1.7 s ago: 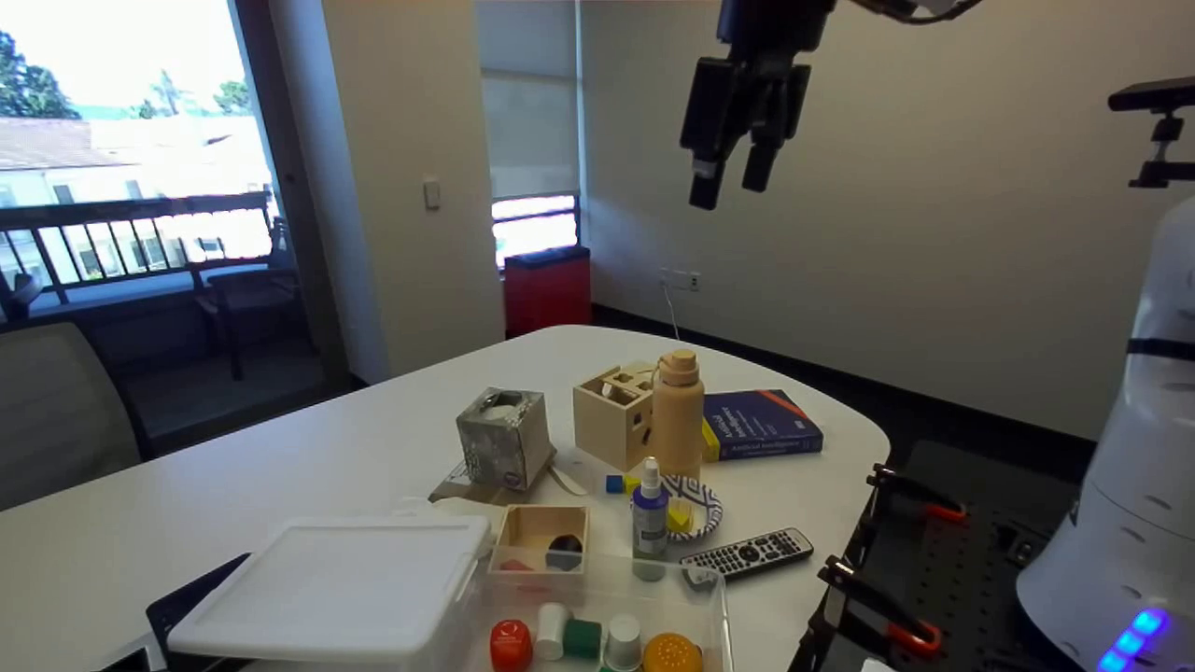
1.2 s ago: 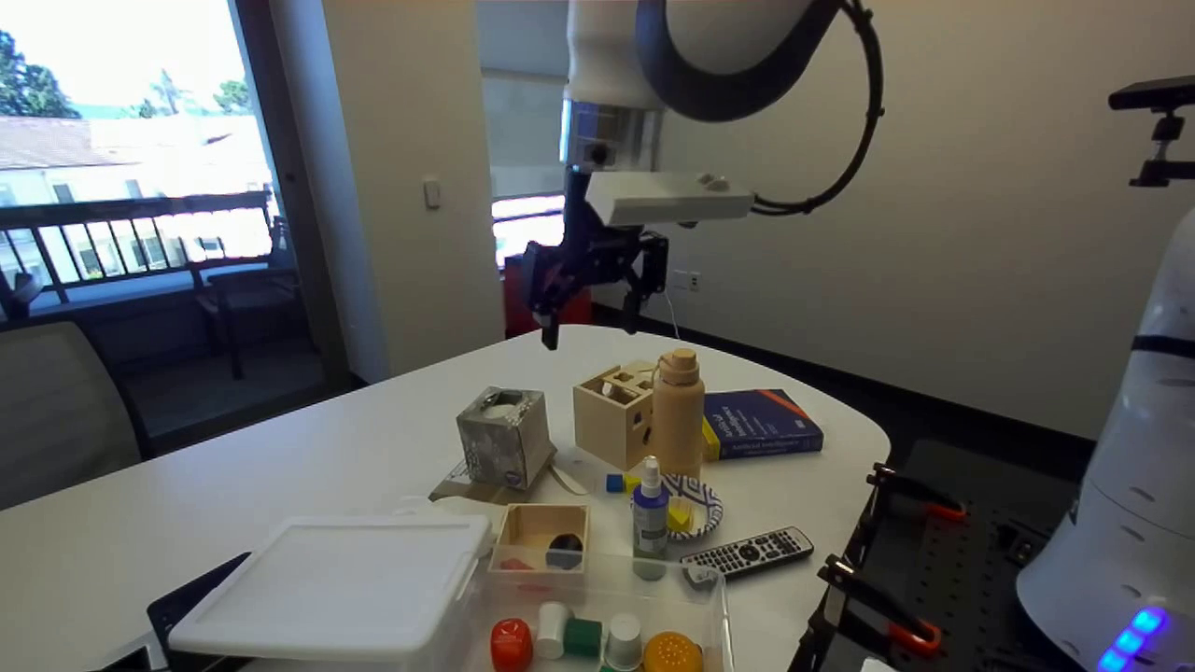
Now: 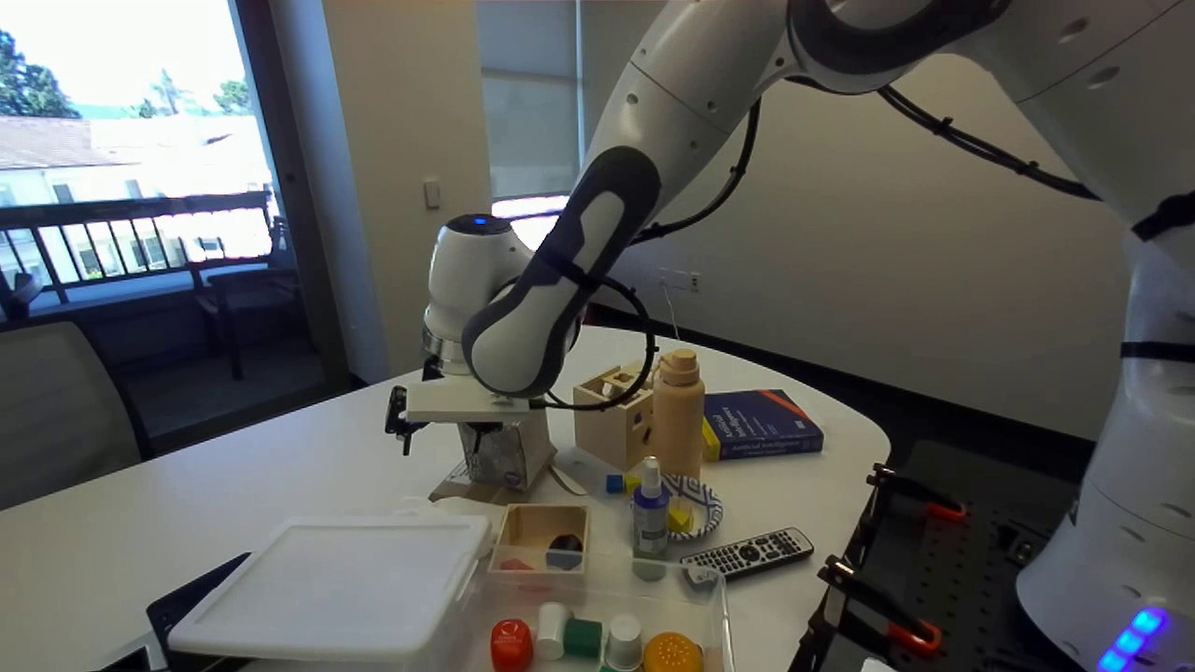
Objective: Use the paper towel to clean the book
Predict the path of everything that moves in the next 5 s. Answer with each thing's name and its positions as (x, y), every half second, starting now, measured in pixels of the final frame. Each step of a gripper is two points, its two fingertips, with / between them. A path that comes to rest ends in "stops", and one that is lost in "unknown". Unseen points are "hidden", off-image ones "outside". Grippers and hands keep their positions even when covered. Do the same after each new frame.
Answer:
white paper towel: (450, 515) (450, 515) (450, 515) (450, 515) (450, 515) (451, 516) (457, 468) (465, 394) (472, 320) (545, 298) (641, 296)
gripper: (470, 447)/(407, 449) (464, 468)/(404, 467) (474, 493)/(414, 490) (481, 513)/(421, 512) (476, 522)/(433, 521) (461, 527)/(454, 526) (445, 514)/(445, 514) (415, 434)/(415, 434) (456, 296)/(456, 296) (576, 181)/(575, 181) (687, 185)/(686, 185)

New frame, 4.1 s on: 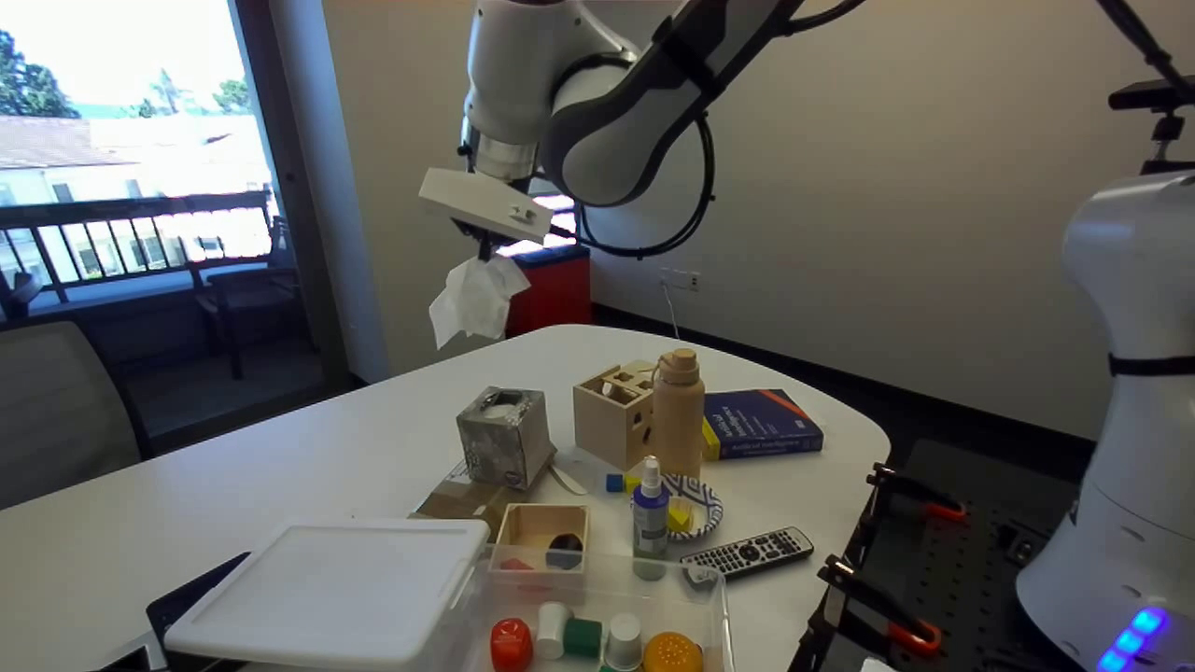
white paper towel: (474, 301) (570, 298) (666, 295) (732, 313) (739, 374) (743, 407) (741, 406) (740, 405) (735, 410) (729, 418) (743, 414)
gripper: (483, 255)/(482, 255) (609, 168)/(608, 168) (706, 205)/(705, 205) (740, 294)/(740, 294) (742, 357)/(742, 357) (759, 394)/(759, 394) (789, 398)/(789, 398) (779, 384)/(779, 384) (736, 399)/(735, 399) (726, 413)/(726, 413) (745, 413)/(744, 413)

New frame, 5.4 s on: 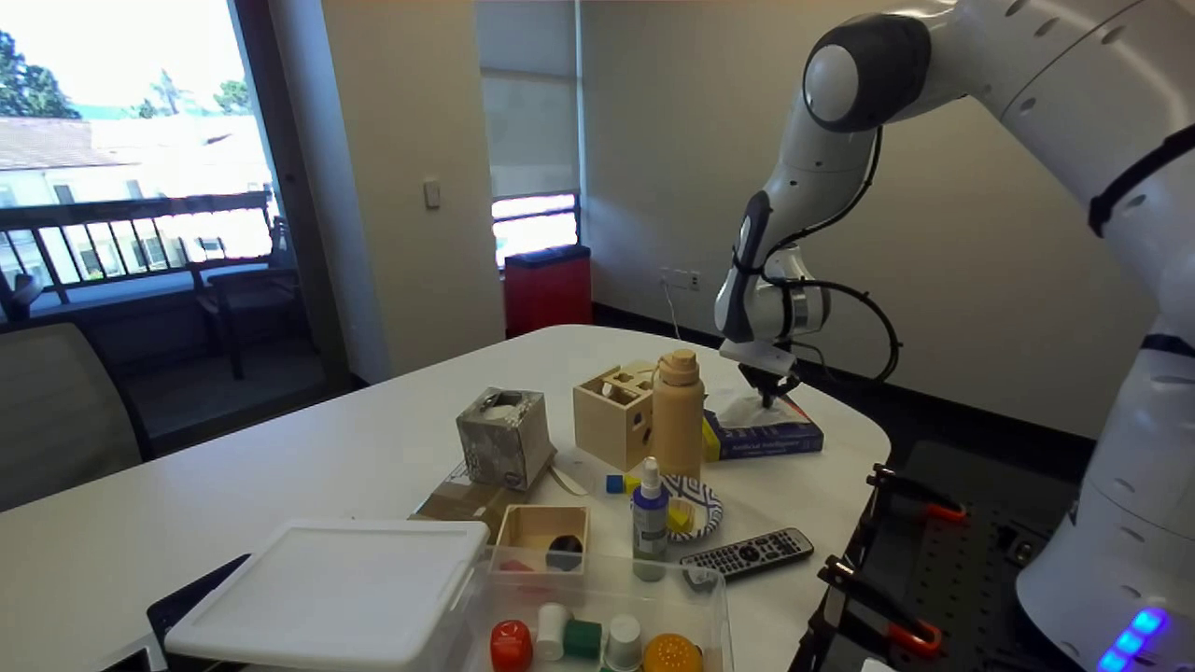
white paper towel: (756, 411) (770, 407) (745, 403) (729, 409) (734, 418) (748, 422) (770, 422) (771, 417) (758, 408) (741, 402) (728, 410)
gripper: (768, 405)/(768, 405) (789, 398)/(788, 398) (748, 389)/(748, 389) (725, 402)/(724, 402) (726, 414)/(725, 414) (758, 413)/(758, 412) (795, 418)/(795, 418) (814, 399)/(813, 399) (781, 396)/(780, 396) (744, 393)/(744, 393) (718, 405)/(718, 405)

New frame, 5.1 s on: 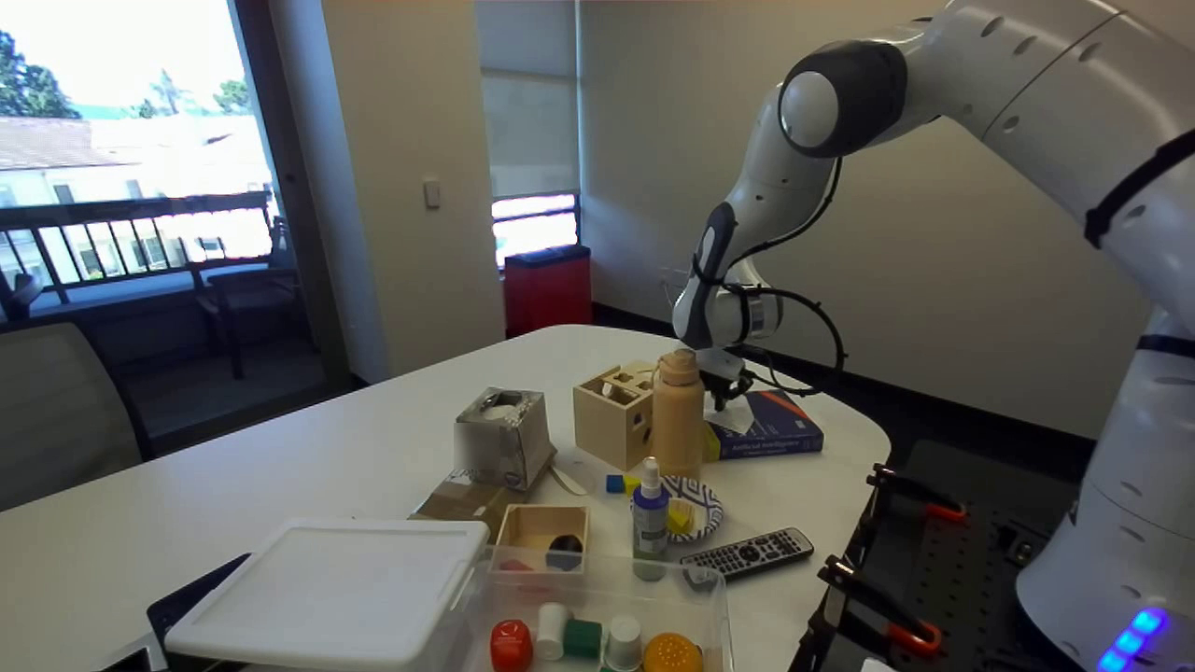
white paper towel: (724, 413) (742, 412) (774, 406) (792, 379) (735, 323) (666, 284) (549, 336) (439, 427) (401, 426) (379, 431) (414, 456)
gripper: (721, 408)/(721, 407) (750, 411)/(749, 411) (793, 399)/(793, 399) (794, 353)/(793, 352) (758, 301)/(758, 301) (670, 237)/(670, 237) (552, 293)/(551, 293) (406, 397)/(405, 397) (330, 402)/(330, 402) (379, 375)/(378, 375) (414, 412)/(413, 412)

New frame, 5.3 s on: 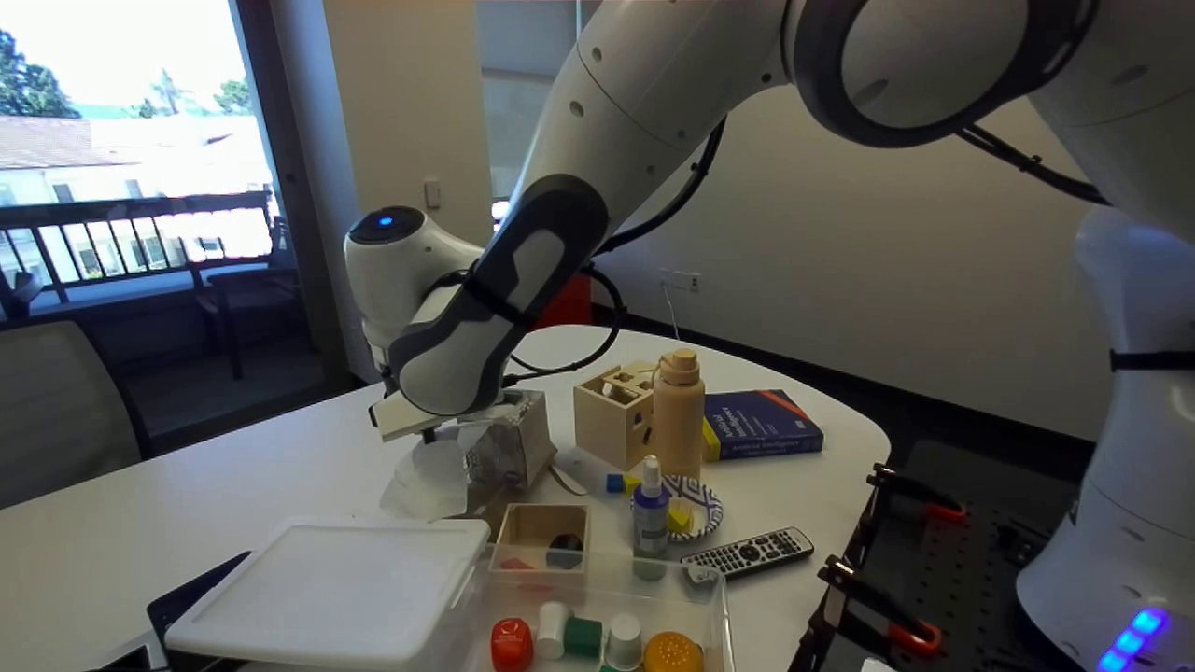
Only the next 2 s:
white paper towel: (437, 472) (450, 486) (463, 500) stops
gripper: (426, 436)/(426, 436) (444, 460)/(441, 462) (442, 461)/(403, 476) (416, 374)/(346, 386) (468, 280)/(398, 283)

